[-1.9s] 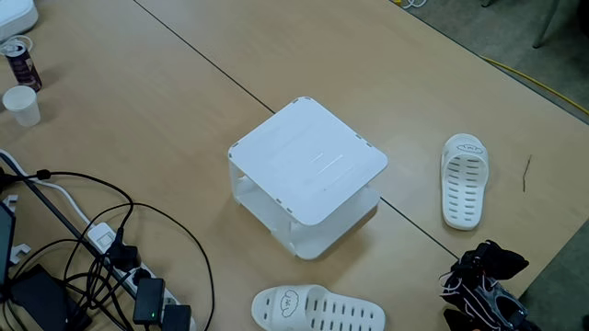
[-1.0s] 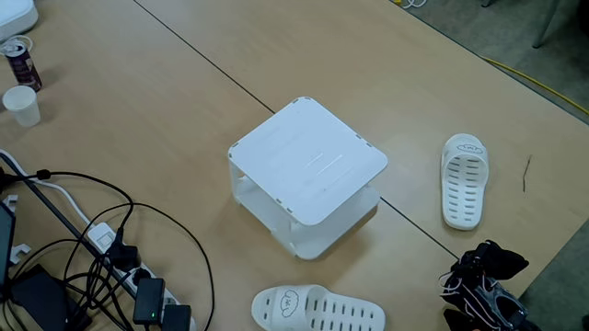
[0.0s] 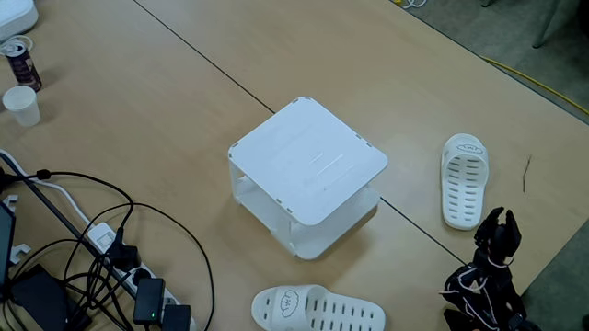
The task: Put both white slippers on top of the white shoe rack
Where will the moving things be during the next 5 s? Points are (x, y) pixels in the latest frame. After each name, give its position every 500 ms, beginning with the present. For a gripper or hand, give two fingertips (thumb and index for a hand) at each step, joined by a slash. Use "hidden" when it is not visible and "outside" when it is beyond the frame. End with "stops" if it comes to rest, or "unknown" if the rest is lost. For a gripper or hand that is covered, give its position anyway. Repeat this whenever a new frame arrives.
gripper: (506, 208)/(505, 207) (493, 189)/(492, 189) (424, 150)/(423, 150) (356, 237)/(352, 245) (330, 281)/(331, 290) (307, 284)/(306, 293) (300, 304)/(302, 312) (301, 294)/(303, 302) (302, 293)/(304, 301) (313, 293)/(315, 301) (304, 290)/(307, 298)

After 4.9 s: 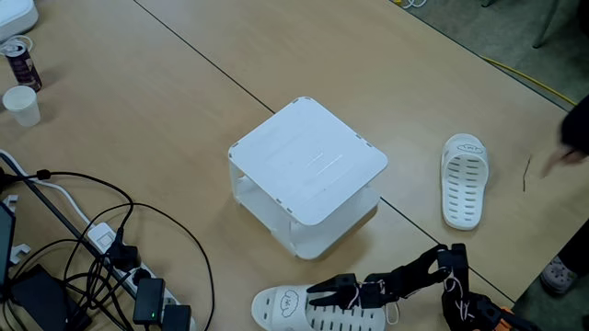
white slipper: (318, 312) (318, 312) (313, 315) (308, 315) (304, 300) (317, 286) (321, 296) (326, 305) (332, 306) (340, 311) (341, 316)
human hand: (562, 162)/(542, 176) (491, 127)/(475, 118) outside outside outside outside outside (431, 132)/(413, 144) (496, 95)/(482, 95) outside outside
gripper: (308, 289)/(310, 297) (291, 295)/(294, 302) (285, 295)/(285, 296) (286, 313)/(286, 314) (297, 274)/(297, 275) (312, 265)/(311, 266) (312, 273)/(312, 274) (312, 278)/(312, 279) (312, 283)/(313, 287) (315, 289)/(316, 302) (327, 279)/(329, 287)

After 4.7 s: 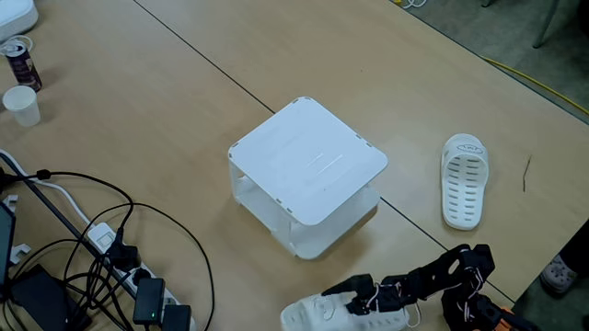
white slipper: (343, 315) (340, 316) (337, 316) (336, 316) (336, 316) (334, 315) (324, 309) (315, 303) stops
gripper: (321, 294)/(323, 305) (333, 269)/(335, 277) (340, 259)/(340, 260) (341, 285)/(341, 286) outside outside (353, 310)/(354, 310) (339, 272)/(339, 272) (316, 276)/(316, 277) (293, 296)/(293, 298) (287, 303)/(288, 304)

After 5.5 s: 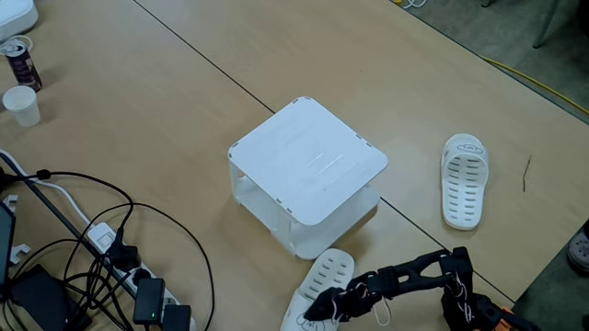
white slipper: (316, 304) (316, 304) (313, 304) (311, 304) (310, 305) (311, 312) (331, 320) (346, 325) stops
gripper: (308, 316)/(308, 316) (348, 318)/(348, 319) (330, 281)/(330, 281) (305, 280)/(305, 280) (281, 281)/(281, 281) (275, 303)/(276, 303) (288, 329)/(288, 329) (308, 329)/(308, 329) (305, 277)/(305, 277) (354, 281)/(354, 282) (378, 289)/(378, 289)

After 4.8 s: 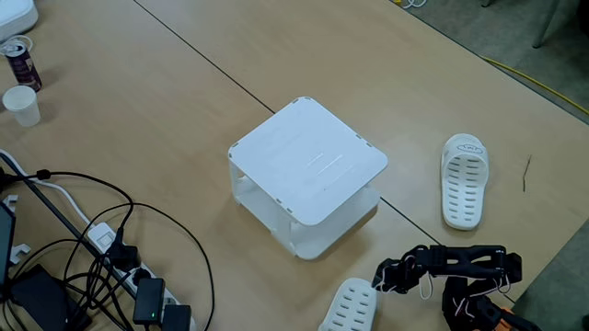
white slipper: (347, 325) (347, 325) (344, 325) (327, 327) (296, 329) (282, 329) (282, 329) (282, 329) (282, 329) (282, 329) hidden
gripper: (372, 286)/(372, 286) (380, 293)/(381, 293) (382, 301)/(382, 301) (352, 307)/(352, 307) (313, 328)/(314, 328) (293, 329)/(294, 329) (316, 329)/(317, 329) outside outside outside outside

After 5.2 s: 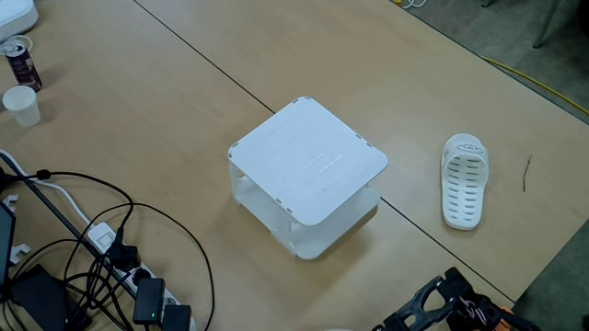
white slipper: hidden (318, 329) (318, 329) (318, 329) (317, 329) (315, 329) (311, 329) (300, 328) (307, 321) (326, 302) (329, 261)
gripper: outside outside (364, 325)/(364, 325) (344, 321)/(348, 324) (340, 323)/(347, 327) outside outside outside (315, 307)/(316, 308) (345, 284)/(345, 285) (350, 234)/(350, 235)

